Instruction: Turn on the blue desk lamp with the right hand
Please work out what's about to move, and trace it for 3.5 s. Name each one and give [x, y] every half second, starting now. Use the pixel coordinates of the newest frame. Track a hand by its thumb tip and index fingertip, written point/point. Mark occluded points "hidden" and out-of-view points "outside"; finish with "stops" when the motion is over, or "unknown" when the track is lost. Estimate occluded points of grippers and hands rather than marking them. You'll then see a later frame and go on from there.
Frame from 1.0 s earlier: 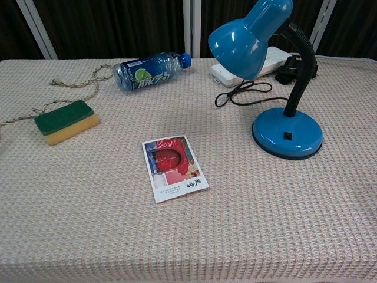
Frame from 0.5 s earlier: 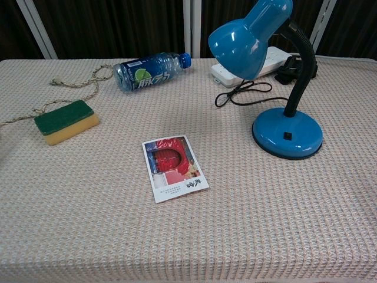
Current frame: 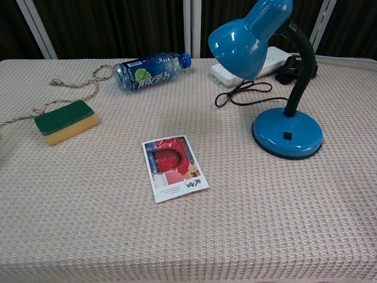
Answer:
right robot hand: outside [376, 137]/[370, 95] [346, 159]/[317, 121] [325, 165]/[293, 131] [316, 168]/[286, 134] [315, 175]/[286, 137] [327, 156]/[297, 116] outside

